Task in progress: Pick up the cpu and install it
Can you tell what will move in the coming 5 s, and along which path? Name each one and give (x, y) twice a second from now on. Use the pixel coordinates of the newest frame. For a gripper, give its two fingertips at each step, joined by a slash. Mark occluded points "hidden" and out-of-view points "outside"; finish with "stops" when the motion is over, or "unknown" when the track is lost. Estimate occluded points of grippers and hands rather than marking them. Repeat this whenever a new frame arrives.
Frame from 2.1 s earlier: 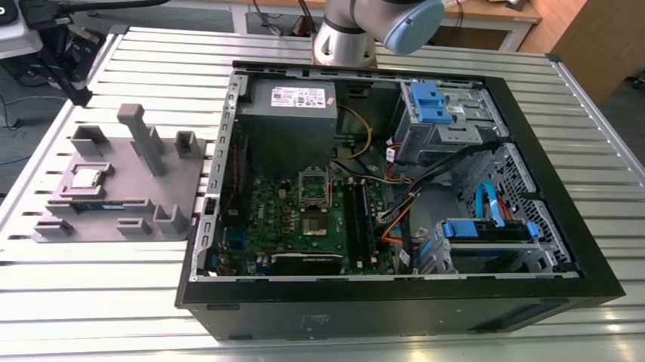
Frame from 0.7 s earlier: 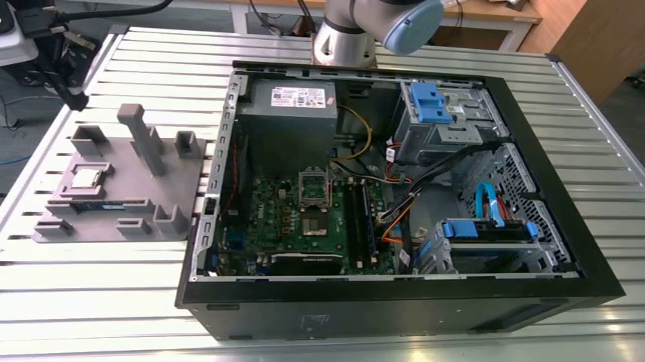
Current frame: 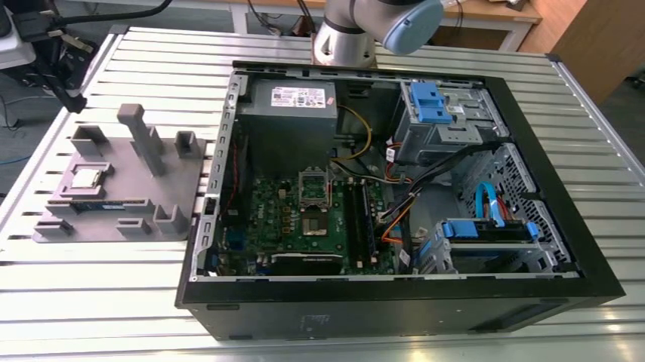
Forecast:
gripper: (85, 119)/(84, 119) (84, 119)/(84, 119) (85, 119)/(84, 119) (86, 122)/(85, 122) (87, 126)/(87, 126) (89, 130)/(88, 130) (89, 130)/(88, 130) (88, 130)/(88, 130) (88, 131)/(88, 131) (88, 133)/(87, 133) (85, 137)/(85, 137)

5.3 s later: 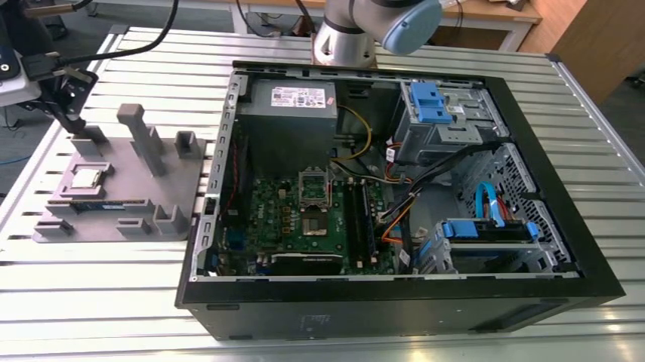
gripper: (84, 139)/(84, 139) (84, 143)/(84, 143) (84, 146)/(84, 146) (82, 151)/(82, 151) (81, 152)/(81, 152) (81, 152)/(81, 152) (81, 154)/(81, 154) (82, 157)/(81, 157) (80, 159)/(79, 159) stops

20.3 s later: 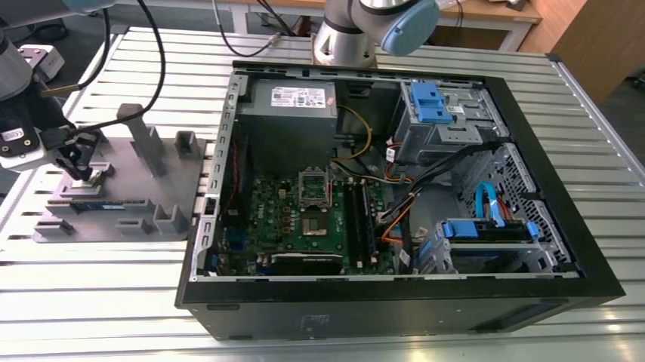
gripper: (94, 185)/(90, 185) (102, 185)/(83, 185) (105, 185)/(78, 185) (106, 185)/(79, 185) stops

